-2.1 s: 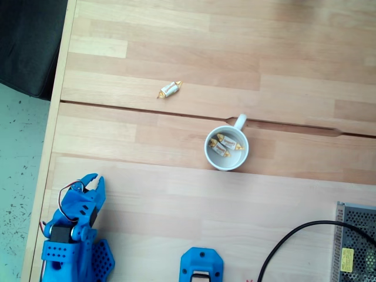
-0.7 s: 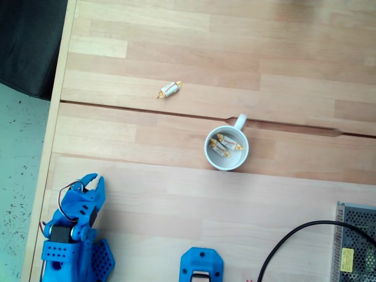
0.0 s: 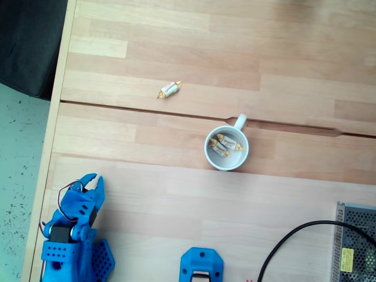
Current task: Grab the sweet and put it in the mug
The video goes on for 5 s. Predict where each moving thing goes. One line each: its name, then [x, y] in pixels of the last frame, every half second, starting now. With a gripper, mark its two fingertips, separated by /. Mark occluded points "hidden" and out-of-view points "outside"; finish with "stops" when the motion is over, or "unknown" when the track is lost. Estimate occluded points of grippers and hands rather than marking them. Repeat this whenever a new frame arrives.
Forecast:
gripper: [100, 177]/[98, 176] [102, 171]/[100, 170] [113, 158]/[112, 157] [144, 152]/[143, 150] [155, 138]/[149, 127] [150, 115]/[142, 103] [159, 102]/[152, 90] [161, 106]/[155, 93] [168, 96]/[162, 83] [168, 97]/[162, 84] [173, 93]/[167, 81]

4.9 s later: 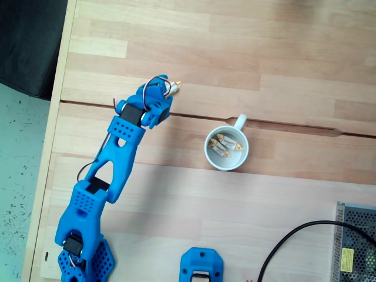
white and gold wrapped sweet: [170, 89] [170, 89] [170, 89] [170, 89] [170, 89] [170, 90] [172, 91] [175, 94] [183, 101] [206, 126] [229, 151]
gripper: [172, 93]/[167, 81] [175, 92]/[168, 81] [175, 97]/[167, 86] [179, 90]/[171, 80] [179, 91]/[171, 81] [177, 96]/[169, 87] [177, 96]/[173, 92] [176, 93]/[173, 89] [187, 108]/[184, 103] [225, 167]/[224, 162] [229, 155]/[228, 149]

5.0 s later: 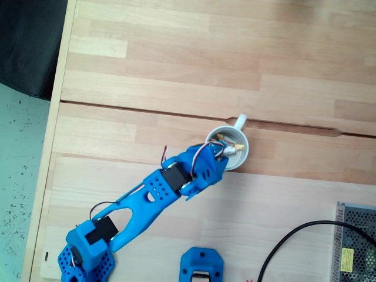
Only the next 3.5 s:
gripper: [229, 155]/[228, 149] [227, 152]/[226, 146] [218, 154]/[215, 143] [125, 159]/[123, 158] [94, 177]/[92, 176] [99, 183]/[97, 182] [99, 183]/[97, 182] unknown

